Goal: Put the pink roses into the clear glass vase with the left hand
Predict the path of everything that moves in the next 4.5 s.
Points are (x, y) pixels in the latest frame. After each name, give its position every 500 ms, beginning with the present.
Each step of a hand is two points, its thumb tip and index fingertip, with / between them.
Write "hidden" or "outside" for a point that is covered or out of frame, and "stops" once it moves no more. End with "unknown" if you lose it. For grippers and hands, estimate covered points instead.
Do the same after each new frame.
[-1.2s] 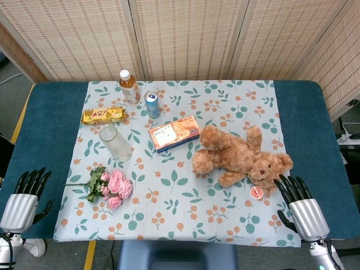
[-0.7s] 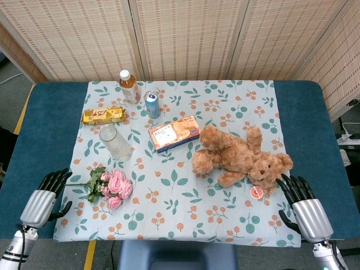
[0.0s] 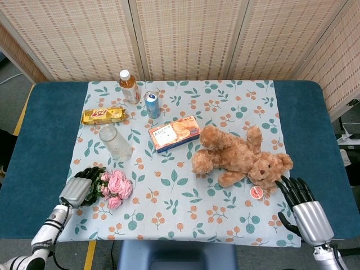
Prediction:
pink rose bouquet: (107, 187) (109, 187) (102, 177) (63, 143) (72, 96) (92, 85) (105, 102) (108, 121) (103, 129) (97, 135)
left robot hand: (93, 199)/(105, 168) (107, 194)/(114, 172) (101, 184)/(102, 165) (73, 157)/(69, 139) (85, 116)/(81, 100) (101, 106)/(99, 90) (109, 122)/(107, 105) (109, 138)/(105, 111) (103, 148)/(94, 109) (94, 159)/(81, 130)

